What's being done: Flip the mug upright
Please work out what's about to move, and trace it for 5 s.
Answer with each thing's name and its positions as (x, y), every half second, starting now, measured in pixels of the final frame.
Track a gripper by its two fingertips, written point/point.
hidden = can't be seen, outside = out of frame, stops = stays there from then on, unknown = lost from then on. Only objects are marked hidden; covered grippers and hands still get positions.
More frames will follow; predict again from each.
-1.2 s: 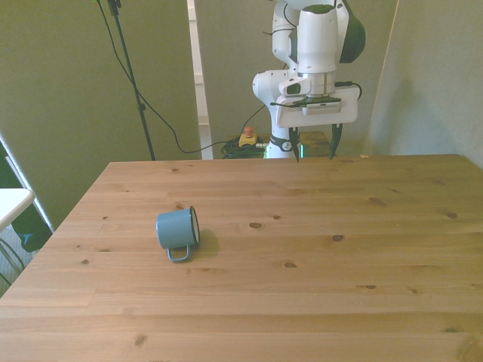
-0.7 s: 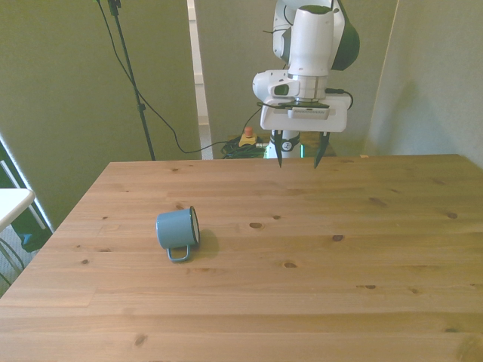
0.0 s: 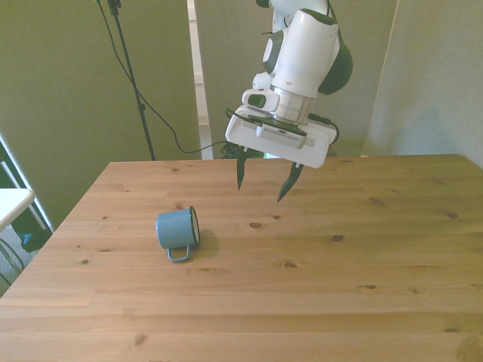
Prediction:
blue enamel mug: (178, 230) (178, 230) (178, 230) (178, 230) (178, 230) (178, 230) (178, 230) (177, 231) (175, 232) (177, 232) (190, 217)
gripper: (241, 187)/(276, 198) (216, 196)/(248, 211) (195, 197)/(225, 217) (176, 195)/(203, 219) (160, 195)/(185, 221) (156, 200)/(180, 227) (156, 198)/(179, 226) (161, 199)/(183, 226) (168, 208)/(180, 222) (170, 215)/(171, 215) (170, 203)/(170, 203)

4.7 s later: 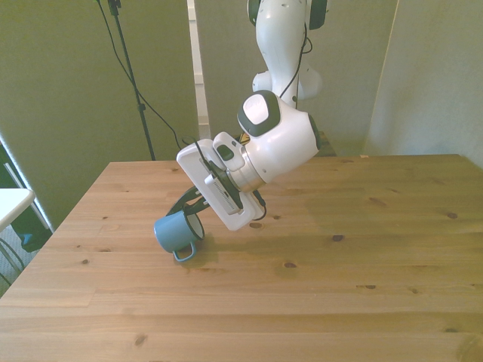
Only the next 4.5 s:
blue enamel mug: (179, 232) (198, 207) (256, 207) (308, 219) (336, 241) (339, 248) stops
gripper: (171, 214)/(171, 215) (182, 195)/(182, 195) (243, 195)/(243, 195) (288, 215)/(288, 215) (316, 244)/(316, 244) (319, 249)/(319, 249) (318, 250)/(318, 250) (315, 249)/(315, 249) (307, 247)/(320, 245) (275, 207)/(303, 203)

